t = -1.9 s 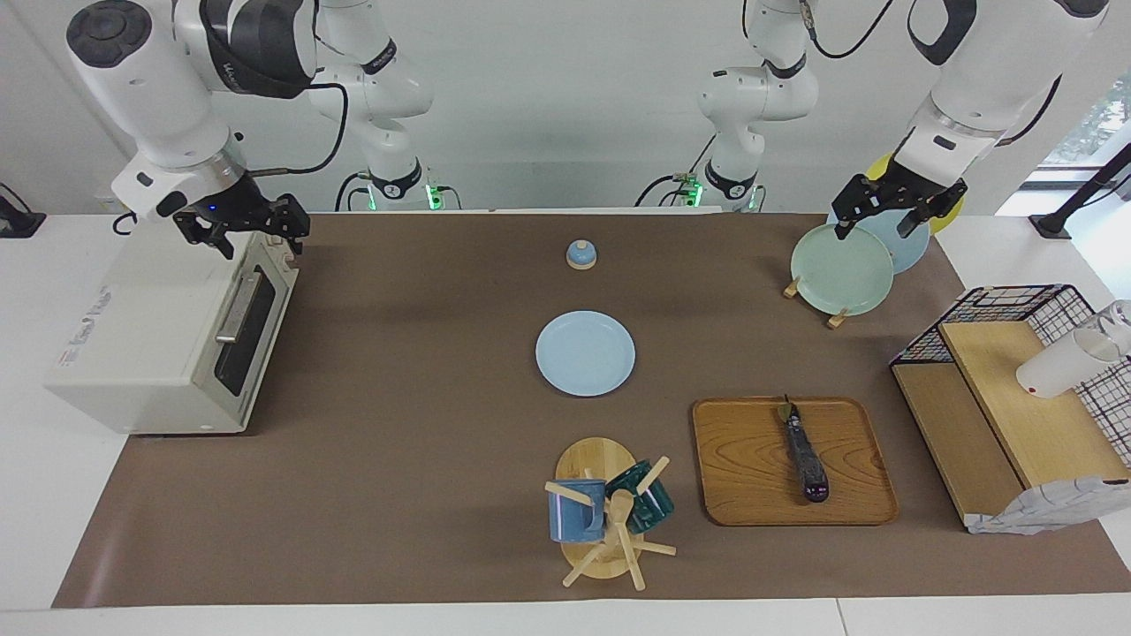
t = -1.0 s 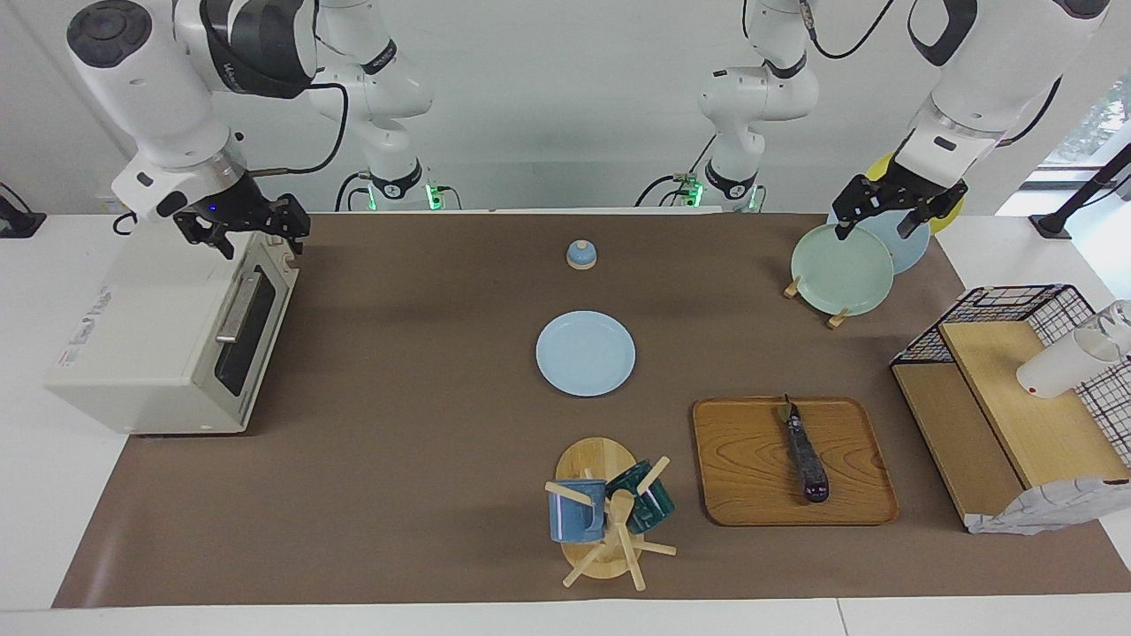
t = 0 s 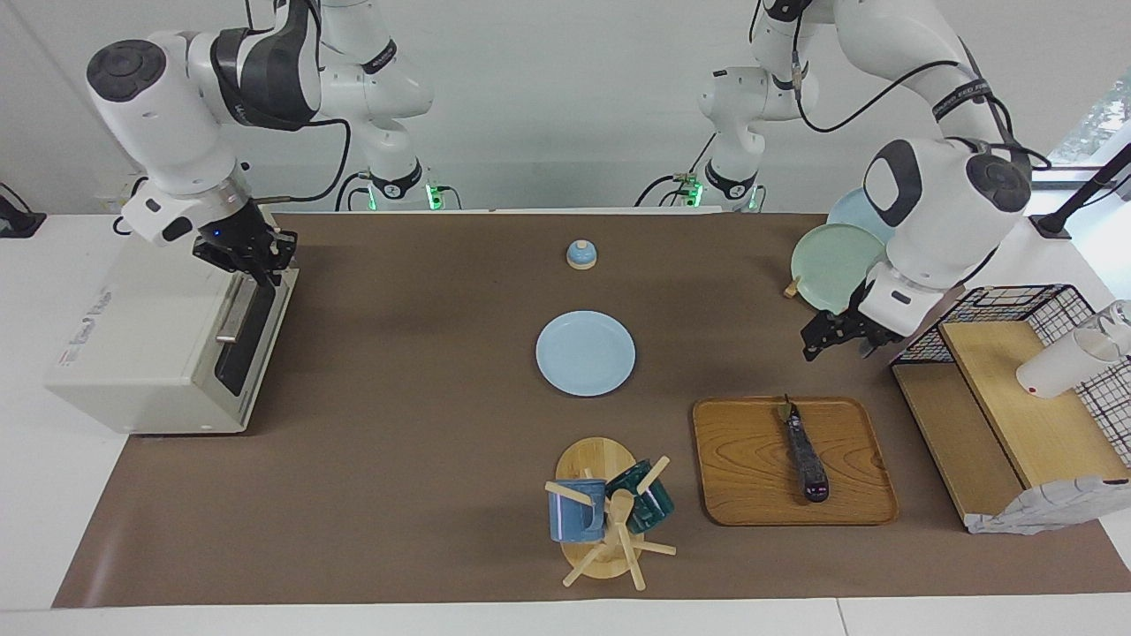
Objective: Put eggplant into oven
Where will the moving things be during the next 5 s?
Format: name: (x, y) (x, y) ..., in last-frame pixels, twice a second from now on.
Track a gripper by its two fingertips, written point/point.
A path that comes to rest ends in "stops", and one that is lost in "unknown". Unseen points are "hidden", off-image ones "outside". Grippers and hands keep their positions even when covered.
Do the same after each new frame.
dark purple eggplant: (806, 454) (806, 454) (806, 454) (806, 454) (804, 443) (749, 396) (654, 343) (594, 338) stops
oven door with glass window: (249, 336) (249, 336) (249, 336) (249, 336) (250, 336) (256, 336) (269, 339) (293, 348) (305, 356) stops
robot's left gripper: (807, 375)/(856, 371) (782, 435)/(831, 432) (783, 456)/(828, 455) (785, 458)/(824, 458) (795, 458)/(812, 458) (771, 387)/(788, 385) (625, 345)/(641, 344) (581, 342)/(596, 341) (580, 345)/(616, 342) (700, 340)/(750, 335) (823, 298)/(877, 296)
robot's right gripper: (269, 285)/(273, 285) (252, 294)/(252, 294) (259, 296)/(260, 296) (254, 295)/(255, 295) (246, 293)/(247, 293) (264, 297)/(265, 297) (305, 311)/(306, 311) (346, 339)/(346, 338) (377, 354)/(377, 354) (437, 339)/(438, 339) (523, 309)/(524, 309)

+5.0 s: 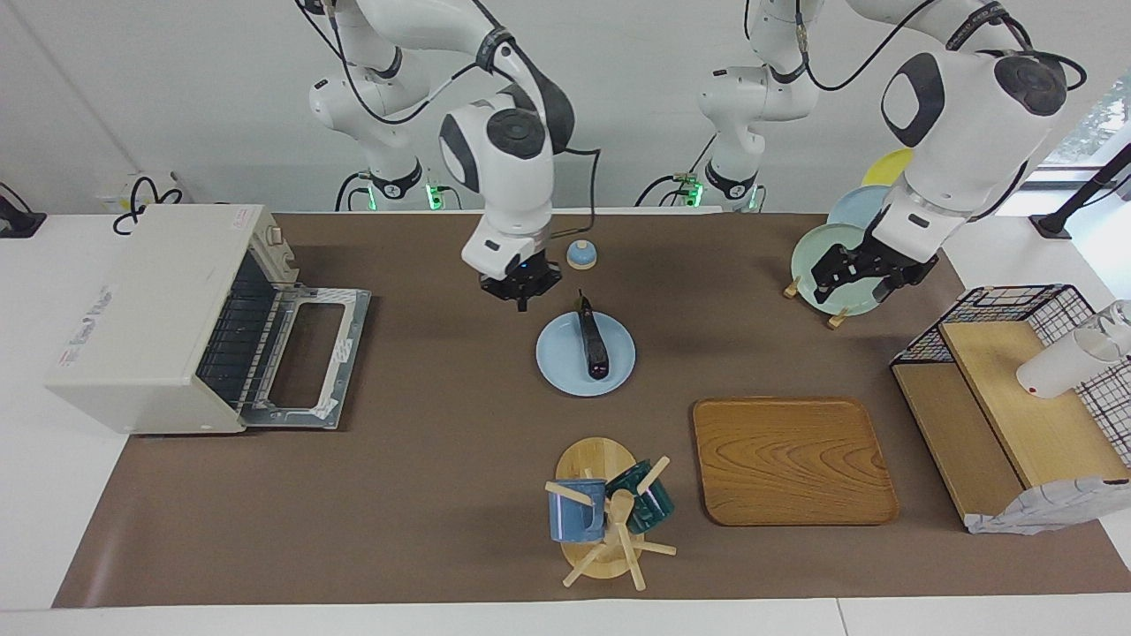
dark purple eggplant: (594, 341) (594, 341) (594, 341) (596, 337) (594, 334) (581, 331) (470, 330) (320, 330) (256, 330) stops
light blue plate: (585, 353) (585, 353) (585, 353) (588, 349) (587, 346) (575, 342) (469, 333) (321, 324) (261, 324) stops
robot's left gripper: (823, 298)/(877, 297) (827, 254)/(885, 252) (834, 239)/(892, 237) (828, 247)/(885, 245) stops
robot's right gripper: (522, 310)/(523, 309) (634, 321)/(642, 320) (631, 327)/(642, 324) (622, 331)/(632, 328) (625, 332)/(626, 331) (602, 323)/(603, 323) (489, 324)/(490, 324) (364, 313)/(366, 313) (299, 312)/(301, 311) (295, 310)/(304, 308) (297, 303)/(318, 300)

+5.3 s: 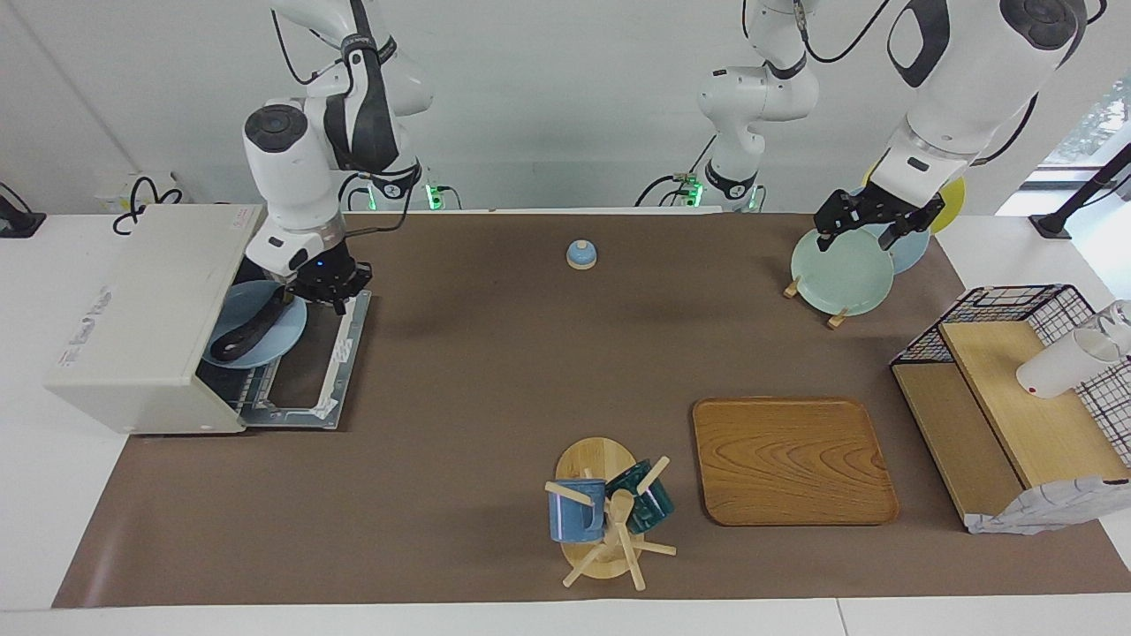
dark purple eggplant: (251, 329) (251, 329) (251, 329) (251, 329) (246, 327) (230, 324) (221, 325) hidden hidden hidden hidden
light blue plate: (254, 325) (254, 325) (254, 325) (254, 325) (248, 324) (228, 320) (215, 320) stops
oven door with glass window: (306, 357) (306, 357) (306, 357) (306, 357) (300, 353) (277, 341) (257, 336) stops
robot's right gripper: (338, 312)/(341, 311) (400, 354)/(401, 354) (392, 363)/(392, 362) (368, 362)/(369, 362) (358, 354)/(359, 354) (314, 320)/(315, 320) (257, 286)/(260, 285) (277, 272)/(300, 268) (251, 263)/(308, 257) (239, 259)/(302, 253) (230, 255)/(295, 252)

